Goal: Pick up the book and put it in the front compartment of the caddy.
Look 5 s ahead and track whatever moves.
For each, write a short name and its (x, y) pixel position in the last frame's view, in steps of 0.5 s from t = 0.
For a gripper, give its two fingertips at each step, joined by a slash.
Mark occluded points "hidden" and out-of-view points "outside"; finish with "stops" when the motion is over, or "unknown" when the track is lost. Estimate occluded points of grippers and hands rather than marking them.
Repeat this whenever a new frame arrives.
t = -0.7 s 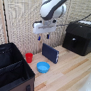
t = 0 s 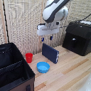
dark blue book: (50, 53) (50, 53) (50, 53) (50, 53) (51, 52) (52, 51) (53, 47) (54, 39) (55, 34) (53, 32) (49, 29)
gripper: (51, 39)/(44, 40) (52, 42)/(45, 44) (52, 46)/(46, 47) (53, 49)/(48, 51) (52, 50)/(47, 51) (51, 50)/(48, 51) (52, 45)/(50, 45) (54, 36)/(51, 36) (56, 30)/(53, 30) (55, 28)/(52, 28) (51, 27)/(49, 26)

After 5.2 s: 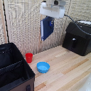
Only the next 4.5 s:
dark blue book: (47, 28) (43, 23) (38, 26) (30, 33) (22, 42) (17, 49) (13, 54) (13, 63) (14, 68) (15, 68)
gripper: (50, 25)/(47, 24) (47, 21)/(44, 20) (42, 24)/(39, 22) (35, 30)/(33, 28) (27, 38)/(25, 36) (23, 43)/(21, 41) (20, 47)/(18, 45) (19, 57)/(16, 55) (21, 61)/(19, 59) (23, 61)/(20, 58)

